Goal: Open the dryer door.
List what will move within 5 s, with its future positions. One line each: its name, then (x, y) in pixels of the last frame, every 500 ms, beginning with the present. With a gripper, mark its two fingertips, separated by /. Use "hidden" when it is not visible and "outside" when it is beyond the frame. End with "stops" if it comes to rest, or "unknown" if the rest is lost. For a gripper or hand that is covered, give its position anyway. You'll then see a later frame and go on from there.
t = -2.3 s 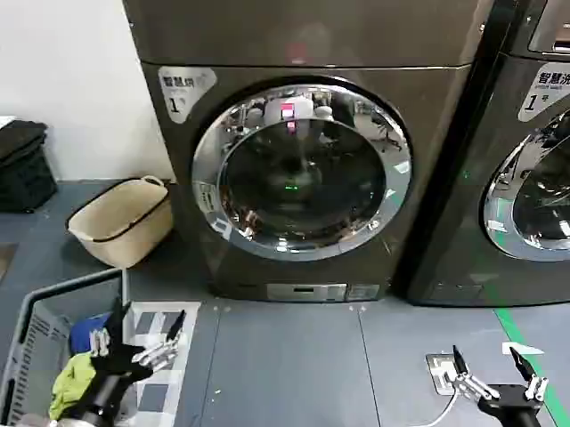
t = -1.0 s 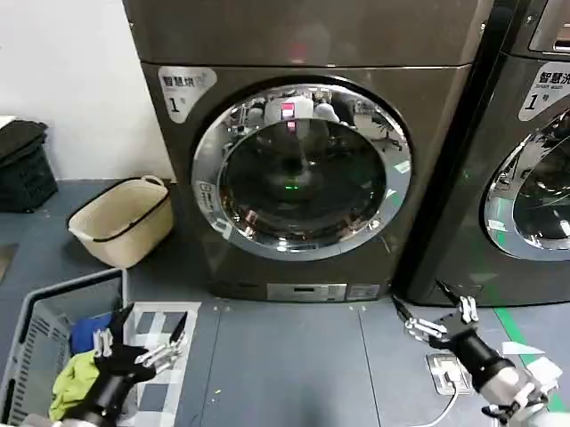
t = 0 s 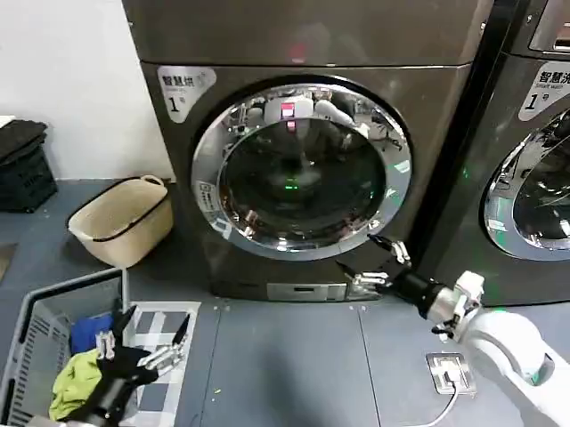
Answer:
round chrome-rimmed dryer door: (302, 173) (302, 173) (302, 173) (302, 173) (302, 173) (302, 173) (302, 173) (302, 173) (301, 174) (300, 176) (300, 184)
left gripper: (136, 305)/(190, 313) (136, 308)/(190, 316) (137, 308)/(190, 316) (138, 308)/(191, 317) (138, 308)/(191, 317) (138, 308)/(191, 317) (139, 308)/(192, 317) (139, 307)/(192, 316) (138, 306)/(191, 315) (136, 305)/(190, 313) (125, 296)/(178, 304)
right gripper: (335, 261)/(367, 235) (304, 243)/(335, 217) (278, 238)/(308, 211) (253, 234)/(283, 206) (230, 227)/(261, 199) (210, 222)/(243, 195) (200, 222)/(232, 194) (196, 221)/(228, 193) (192, 226)/(223, 197) (186, 234)/(218, 202) (191, 255)/(220, 215)

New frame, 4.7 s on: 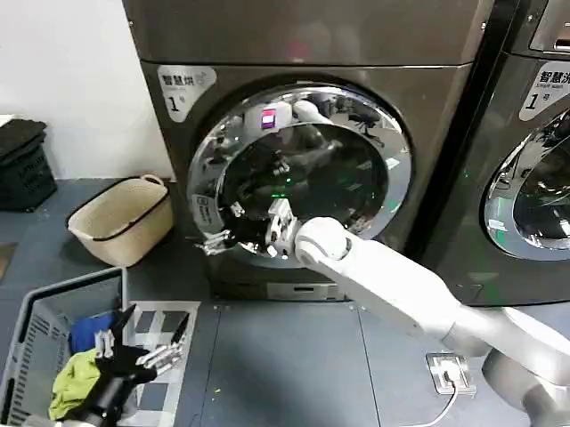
round chrome-rimmed dryer door: (299, 177) (301, 189) (303, 201) (307, 213) (320, 229) (333, 241) (340, 247) (345, 249) (355, 255) (371, 263) (416, 278)
left gripper: (135, 304)/(189, 312) (119, 290)/(170, 298) (102, 276)/(152, 284) (95, 258)/(141, 268) (131, 231)/(168, 251) (186, 221)/(215, 252) (244, 228)/(266, 268) (287, 232)/(304, 279) (310, 234)/(330, 287) (330, 230)/(354, 286) (358, 222)/(387, 277)
right gripper: (184, 238)/(216, 205) (196, 267)/(222, 222) (208, 296)/(227, 240) (225, 328)/(236, 260) (264, 367)/(262, 285) (319, 384)/(307, 302) (380, 358)/(368, 298) (426, 312)/(425, 263) (462, 295)/(475, 253) (547, 324)/(568, 289) outside

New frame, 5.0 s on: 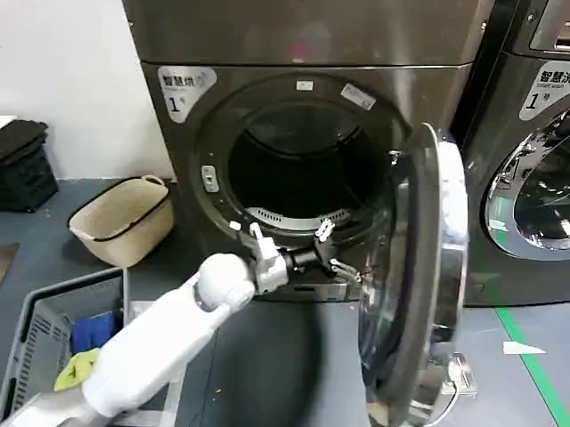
round chrome-rimmed dryer door: (416, 278) (459, 280) (498, 278) (522, 244) (519, 219) (522, 223) stops
left gripper: (358, 222)/(387, 277) (381, 222)/(407, 272) (402, 219)/(428, 262) (416, 211)/(446, 251) (422, 209)/(454, 246) (406, 214)/(440, 249) (321, 240)/(357, 264) (235, 266)/(275, 280) (169, 289)/(211, 293) (128, 316)/(170, 321) (92, 330)/(131, 337)

